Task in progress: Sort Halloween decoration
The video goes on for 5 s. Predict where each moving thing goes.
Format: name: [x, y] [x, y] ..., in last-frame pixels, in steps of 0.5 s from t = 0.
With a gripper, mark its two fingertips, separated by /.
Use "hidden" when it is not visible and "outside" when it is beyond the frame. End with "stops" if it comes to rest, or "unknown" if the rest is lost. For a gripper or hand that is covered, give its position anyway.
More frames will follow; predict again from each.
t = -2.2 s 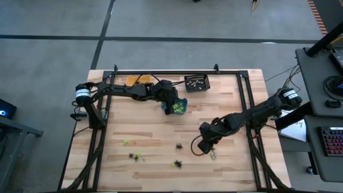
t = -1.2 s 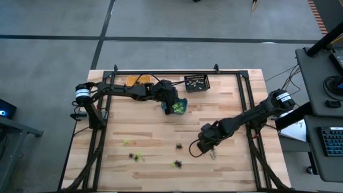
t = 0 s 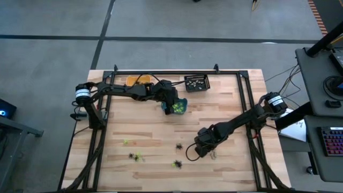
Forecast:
robot's right gripper: [206, 149]/[208, 148] [206, 150]/[206, 148] [211, 153]/[211, 148] [211, 152]/[211, 148] [210, 151]/[210, 149] [210, 149]/[210, 149] [208, 152]/[208, 148] [207, 150]/[207, 146] [206, 149]/[206, 147] [203, 143]/[203, 143] [194, 103]/[194, 103]

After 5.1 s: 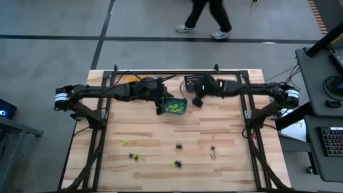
green toy spider: [126, 142] [126, 142] [126, 142] [126, 142] hidden hidden hidden hidden hidden hidden [128, 152]
robot's left gripper: [174, 97]/[174, 99] [165, 100]/[166, 102] [162, 103]/[163, 105] [146, 121]/[147, 122] [134, 132]/[135, 134] [127, 142]/[129, 143] [125, 140]/[128, 142] [124, 139]/[128, 142] [126, 140]/[126, 141] [129, 141]/[129, 141] [137, 140]/[137, 140]
robot's right gripper: [194, 90]/[194, 90] [197, 81]/[197, 81] [196, 81]/[198, 80] [192, 80]/[194, 78] [187, 89]/[188, 86] [186, 92]/[186, 89] [185, 93]/[186, 90] stops

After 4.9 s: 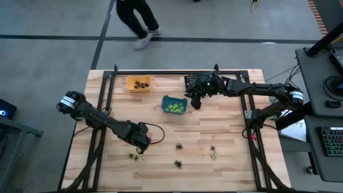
green toy spider: [128, 152] hidden hidden hidden hidden [127, 152] [127, 152] [129, 150] [131, 147] [132, 144] [132, 144]
robot's left gripper: [137, 138]/[137, 138] [131, 150]/[131, 150] [127, 153]/[127, 153] [130, 152]/[130, 152] [122, 157]/[122, 157] [123, 152]/[123, 158] [125, 149]/[125, 154] [126, 149]/[126, 151] [129, 146]/[129, 146] [133, 145]/[133, 145] [134, 140]/[135, 145]
robot's right gripper: [185, 95]/[185, 92] [185, 96]/[185, 94] [184, 96]/[185, 94] [182, 94]/[182, 91] [179, 106]/[179, 103] [179, 120]/[179, 116] [179, 124]/[179, 121] [178, 126]/[178, 123] stops

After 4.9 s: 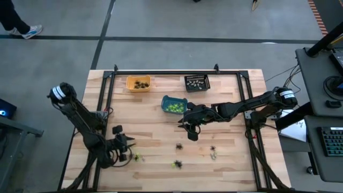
green toy spider: [132, 144] [132, 144] hidden hidden hidden hidden hidden hidden hidden [171, 106] [171, 106]
robot's left gripper: [135, 140]/[135, 144] [133, 142]/[134, 147] [133, 144]/[134, 147] [134, 147]/[134, 147] [136, 146]/[136, 146] [138, 136]/[138, 136] [152, 128]/[152, 128] [165, 106]/[165, 106] [171, 102]/[171, 102] [170, 101]/[171, 103] [172, 104]/[172, 108]

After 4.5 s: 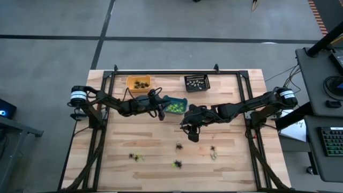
robot's left gripper: [170, 101]/[171, 103] [172, 104]/[172, 108] [170, 113]/[169, 117] [168, 114]/[168, 117] stops
robot's right gripper: [181, 128]/[181, 125] [181, 129]/[182, 126] [182, 132]/[184, 130] [191, 138]/[192, 135] [185, 142]/[185, 138] [178, 143]/[178, 139] [179, 144]/[178, 138] [179, 143]/[178, 138] [179, 140]/[179, 138] [178, 139]/[178, 139] [180, 124]/[180, 124]

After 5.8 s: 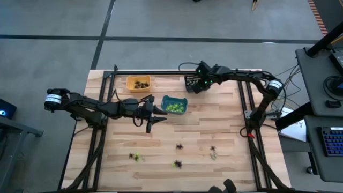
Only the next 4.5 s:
robot's left gripper: [167, 115]/[167, 118] [167, 113]/[167, 116] [165, 121]/[165, 124] [157, 141]/[157, 143] [141, 155]/[142, 156] [137, 152]/[138, 153] [132, 155]/[134, 157] [127, 153]/[129, 154] [130, 154]/[133, 158] [129, 152]/[133, 156]
robot's right gripper: [200, 85]/[201, 85] [198, 84]/[198, 84] [195, 82]/[198, 80] [187, 85]/[189, 83] [184, 91]/[186, 88] [183, 92]/[185, 89] [183, 94]/[184, 91] [182, 97]/[183, 94] stops

